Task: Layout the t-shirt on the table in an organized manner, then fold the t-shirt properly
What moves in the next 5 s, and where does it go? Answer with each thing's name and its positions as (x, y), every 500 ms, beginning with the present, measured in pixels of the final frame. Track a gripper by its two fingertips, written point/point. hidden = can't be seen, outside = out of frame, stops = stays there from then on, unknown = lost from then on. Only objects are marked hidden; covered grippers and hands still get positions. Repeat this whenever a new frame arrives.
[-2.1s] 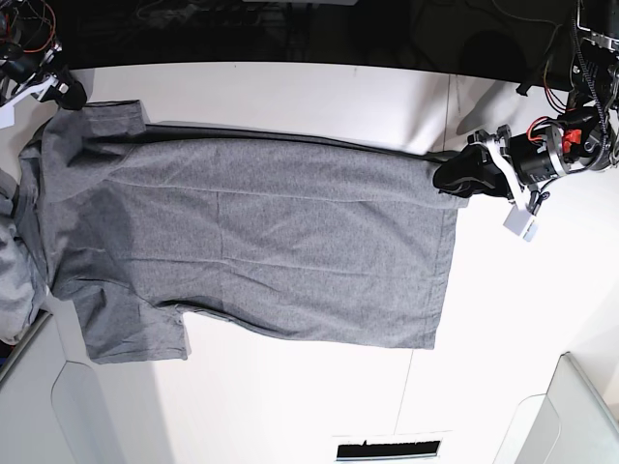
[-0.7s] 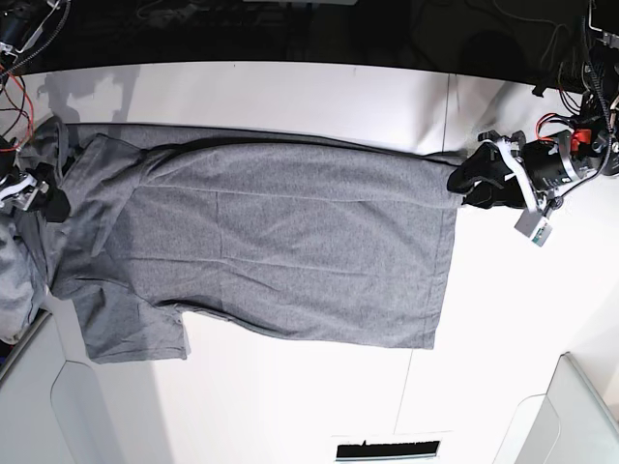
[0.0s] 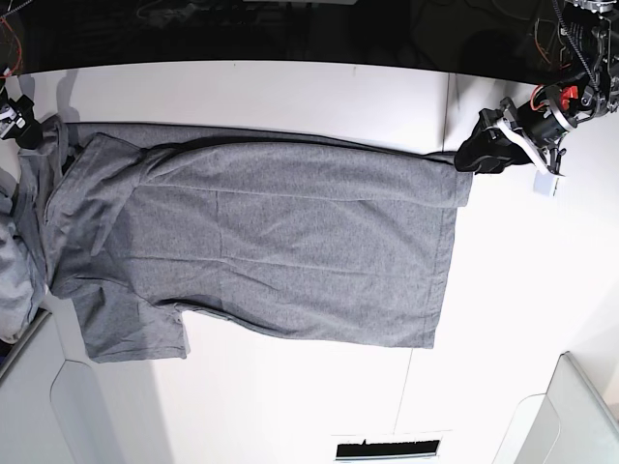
grey t-shirt: (234, 234) (232, 234) (239, 213) (246, 192) (248, 187) (248, 184) (248, 182) (248, 183) (248, 184) (249, 182) (259, 175)
robot's left gripper: (475, 175)/(451, 170) (445, 198)/(420, 192) (460, 172)/(457, 171) (475, 151)/(471, 149) (500, 165)/(484, 158) (500, 198)/(481, 187) (489, 195)/(465, 177) (494, 280)/(469, 270) (470, 286)/(444, 286) (445, 280)/(443, 280) (479, 281)/(478, 281)
robot's right gripper: (28, 144)/(13, 127) (64, 163)/(50, 145) (80, 148)/(79, 146) (75, 111)/(73, 109) (45, 128)/(33, 119) outside (60, 297)/(33, 288) (85, 262)/(57, 254) (87, 250)/(59, 243) (81, 246)/(80, 245) (72, 255)/(71, 254)

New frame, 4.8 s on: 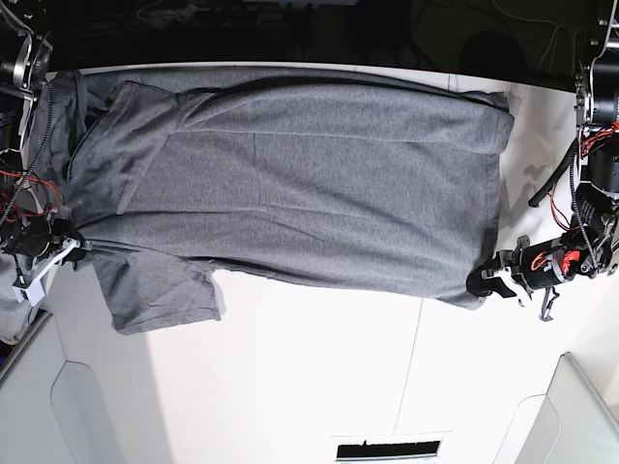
grey t-shirt: (258, 184) (261, 162) (255, 144) (253, 139) (253, 138) (254, 138) (254, 137) (257, 134) (261, 131) stops
robot's left gripper: (468, 290)/(467, 290) (495, 248)/(493, 247) (465, 188)/(464, 187) (454, 182)/(453, 181) (456, 179)/(455, 179) (455, 174)/(454, 173) (455, 175)/(454, 174) (456, 175)/(455, 174) (458, 174)/(457, 173) (461, 181)/(448, 172) (461, 181)/(447, 172)
robot's right gripper: (79, 257)/(78, 257) (66, 222)/(65, 222) (65, 171)/(54, 169) (52, 242)/(35, 237) (91, 252)/(73, 247) (90, 244)/(65, 237) (138, 241)/(130, 239) (134, 252)/(133, 251) (134, 133)/(133, 134) (137, 131)/(113, 140) (114, 179)/(114, 179)

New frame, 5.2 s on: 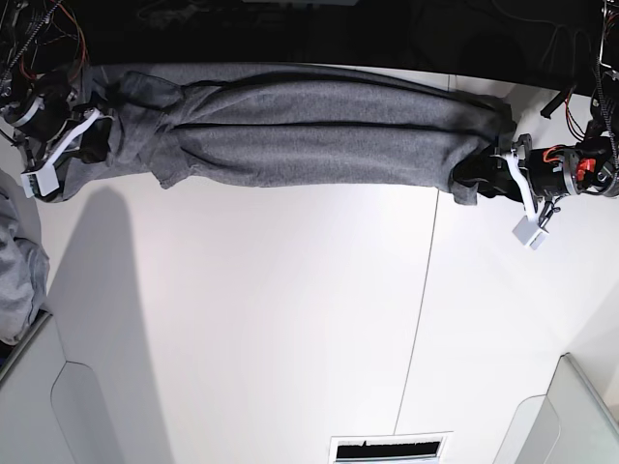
grey t-shirt: (265, 128) (266, 127) (266, 128) (263, 129) (257, 127) (222, 127) (201, 127) stops
robot's left gripper: (468, 187)/(449, 175) (521, 195)/(503, 190) (510, 160)/(490, 160) (479, 149)/(457, 144) (461, 146)/(458, 144) (362, 138)/(358, 134) (254, 139)/(250, 134) (223, 146)/(198, 121) (216, 139)/(193, 112) (233, 142)/(210, 116) (281, 158)/(258, 135)
robot's right gripper: (100, 162)/(100, 162) (107, 128)/(107, 128) (109, 139)/(109, 139) (110, 139)/(110, 139) (110, 139)/(110, 139) (110, 139)/(110, 139) (111, 138)/(111, 138) (112, 138)/(112, 138) (94, 165)/(94, 165) (26, 176)/(5, 169) (28, 159)/(9, 145)

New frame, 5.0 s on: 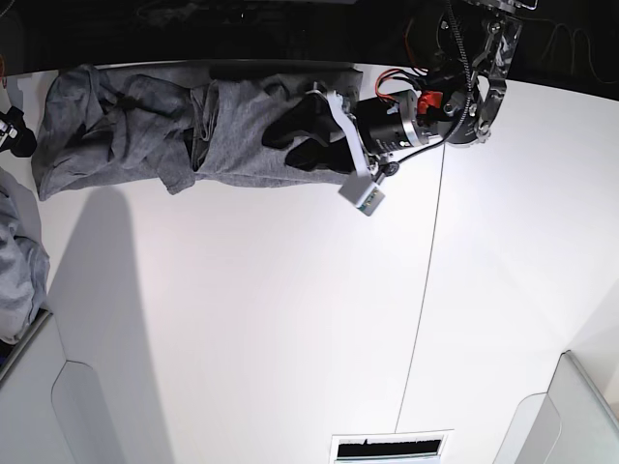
grey t-shirt: (196, 127) (196, 127) (200, 130) (184, 155) (232, 149) (259, 137) (256, 140) stops
robot's left gripper: (281, 158)/(258, 135) (345, 184)/(320, 164) (411, 209)/(385, 194) (423, 147)/(397, 132) (380, 129)/(356, 114) (366, 130)/(342, 116) (383, 143)/(359, 130) (451, 169)/(429, 161) (412, 154)/(389, 133) (298, 109)/(271, 88) (302, 112)/(273, 101)
robot's right gripper: (28, 159)/(9, 145) (86, 161)/(66, 149) (83, 168)/(82, 168) (70, 224)/(68, 223) (183, 202)/(182, 203) (270, 162)/(258, 169) (327, 130)/(311, 144) (355, 211)/(336, 228) (259, 272)/(250, 275) (216, 249)/(216, 249) (251, 224)/(251, 224)

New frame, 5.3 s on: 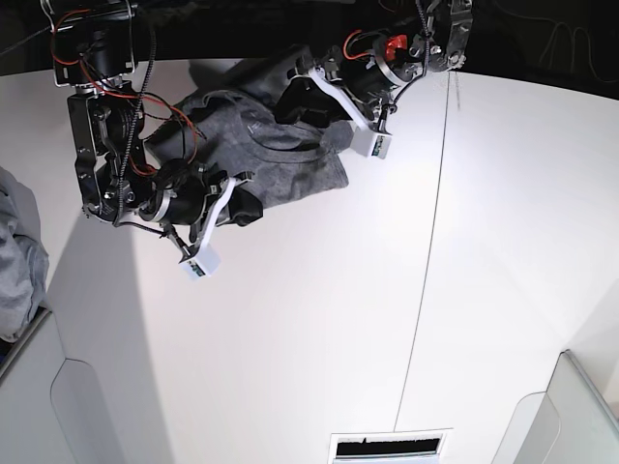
grey t-shirt: (251, 141) (251, 140) (251, 139) (268, 133) (293, 125) (302, 125) (302, 128) (296, 134) stops
robot's left gripper: (297, 128)/(267, 121) (268, 129)/(267, 129) (272, 130)/(270, 129) (313, 122)/(312, 121) (362, 143)/(361, 142) (365, 139)/(363, 138) (354, 132)/(341, 122) (302, 77)/(283, 59) (299, 114)/(276, 93) (292, 111)/(270, 89) (270, 96)/(263, 88)
robot's right gripper: (258, 226)/(258, 226) (257, 225)/(257, 225) (256, 224)/(255, 224) (254, 223)/(254, 223) (256, 222)/(256, 222) (293, 195)/(293, 195) (296, 176)/(296, 176) (291, 195)/(291, 195) stops

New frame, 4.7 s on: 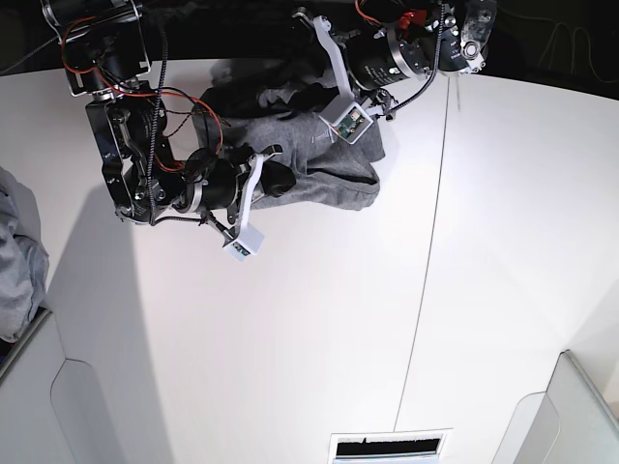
grey t-shirt: (295, 135) (295, 136) (295, 136) (300, 134) (303, 134) (303, 134) (302, 135) (297, 146) (295, 178) (304, 190) (304, 191)
robot's left gripper: (280, 104)/(258, 80) (273, 90)/(272, 88) (317, 87)/(316, 85) (395, 133)/(394, 132) (385, 115)/(384, 114) (380, 116)/(365, 102) (369, 72)/(368, 71) (351, 108)/(350, 108) (362, 214)/(361, 213) (404, 262)/(403, 261) (324, 214)/(323, 214)
robot's right gripper: (291, 195)/(290, 195) (291, 195)/(290, 195) (285, 194)/(285, 194) (284, 194)/(283, 194) (284, 194)/(284, 194) (286, 227)/(276, 232) (265, 244)/(265, 244) (253, 223)/(253, 223) (253, 223)/(253, 223) (217, 250)/(217, 250) (214, 229)/(214, 229)

